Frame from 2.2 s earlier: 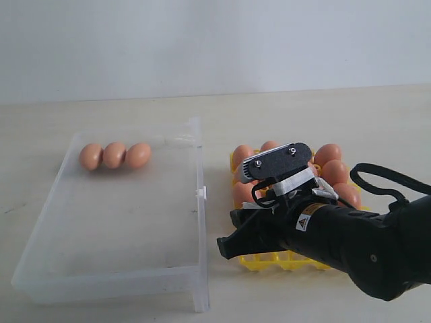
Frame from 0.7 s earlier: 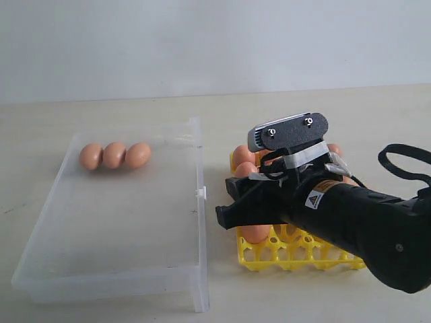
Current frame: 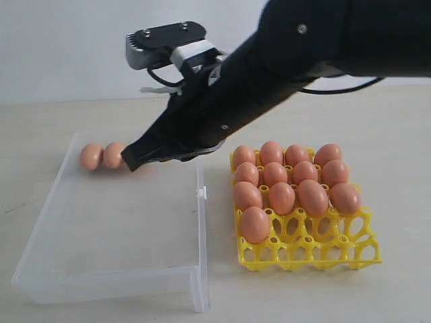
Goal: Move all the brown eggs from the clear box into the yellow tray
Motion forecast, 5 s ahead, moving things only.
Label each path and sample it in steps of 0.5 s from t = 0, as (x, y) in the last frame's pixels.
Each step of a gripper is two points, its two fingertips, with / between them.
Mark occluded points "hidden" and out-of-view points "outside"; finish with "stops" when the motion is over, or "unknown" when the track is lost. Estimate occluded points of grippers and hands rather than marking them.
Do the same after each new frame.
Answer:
brown egg: (138, 155) (138, 155) (138, 155) (138, 157) (137, 160) (137, 162) (139, 162) (140, 161) (143, 161) (145, 161) (143, 149)
robot's right gripper: (158, 153)/(158, 153) (102, 146)/(131, 137) (94, 141)/(128, 137) (114, 148)/(143, 146) (123, 144)/(150, 145) (122, 151)/(149, 153) (125, 162)/(152, 160) (129, 156)/(155, 152) (128, 152)/(154, 147) (131, 160)/(155, 155) (117, 146)/(142, 137)

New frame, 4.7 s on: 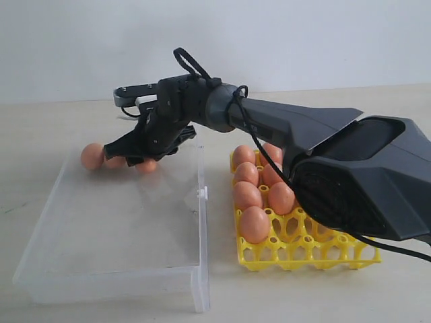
brown egg: (145, 161) (142, 140) (172, 130) (253, 135) hidden hidden hidden hidden hidden hidden (288, 227)
robot's right gripper: (131, 163)/(155, 157) (101, 120)/(128, 111) (135, 122)/(165, 109) (259, 139)/(290, 129) (259, 178)/(288, 166) (261, 201)/(289, 188) (262, 207)/(289, 195) (262, 208)/(290, 196) (264, 210)/(291, 199) (261, 211)/(294, 199) (252, 188)/(286, 180)

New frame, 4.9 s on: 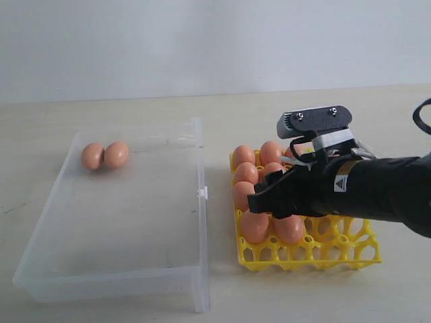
brown egg: (116, 155) (116, 155) (116, 155) (116, 155) (114, 155) (115, 156) (116, 155) (118, 148) (120, 137) (160, 140) (260, 164)
robot's right gripper: (256, 194)/(289, 185) (229, 156)/(262, 152) (134, 167)/(164, 165) (83, 122)/(114, 124) (98, 153)/(126, 153) (105, 145)/(131, 146) (105, 149)/(131, 150) (103, 158)/(130, 155) (95, 114)/(124, 104) (124, 136)/(156, 121) (255, 162)/(286, 151)

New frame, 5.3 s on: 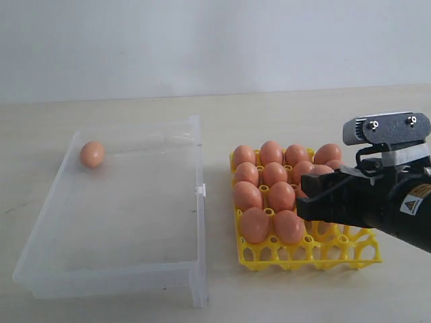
brown egg: (320, 179) (325, 209) (325, 209) (323, 214) (323, 215) (323, 221) stops
robot's right gripper: (301, 181)/(335, 174) (307, 210)/(340, 204) (307, 210)/(340, 204) (307, 213)/(340, 207) (308, 214)/(340, 208) (303, 213)/(345, 207) (284, 160)/(322, 158) (250, 73)/(267, 73) (136, 145)/(150, 146) (72, 121)/(104, 125) (119, 179)/(146, 175)

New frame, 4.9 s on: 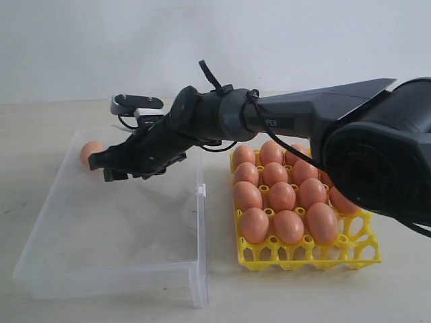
brown egg: (92, 155) (114, 154) (123, 155) (122, 155) (122, 155) (118, 156) (110, 158) (104, 159) (97, 161) (92, 164) hidden
clear plastic box: (121, 210) (139, 212) (149, 215) (149, 215) (149, 215) (146, 215) (139, 214) (135, 214) (130, 215) stops
robot's right gripper: (107, 175)/(135, 172) (151, 192)/(174, 184) (157, 178)/(179, 171) (121, 130)/(150, 128) (115, 150)/(146, 152) (114, 143)/(144, 147) (106, 148)/(136, 153) (105, 145)/(109, 146) (95, 147)/(115, 149) (87, 150)/(116, 153) (83, 162)/(112, 164)

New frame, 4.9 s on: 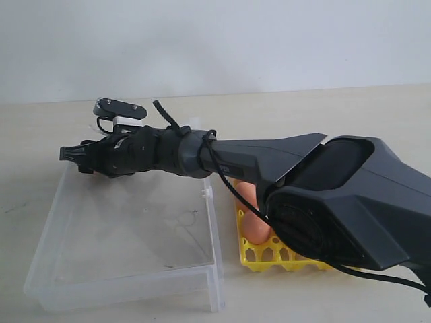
brown egg: hidden (102, 163) (130, 141) (189, 137) (339, 192) hidden (363, 219) (363, 212) (356, 215) hidden hidden
robot's right gripper: (82, 163)/(112, 165) (84, 164)/(111, 165) (91, 159)/(118, 151) (173, 134)/(204, 123) (328, 199)/(361, 200) (336, 217)/(370, 217) (351, 222)/(386, 223) (351, 214)/(387, 215) (344, 216)/(379, 217) (342, 219)/(377, 220) (339, 219)/(377, 220)

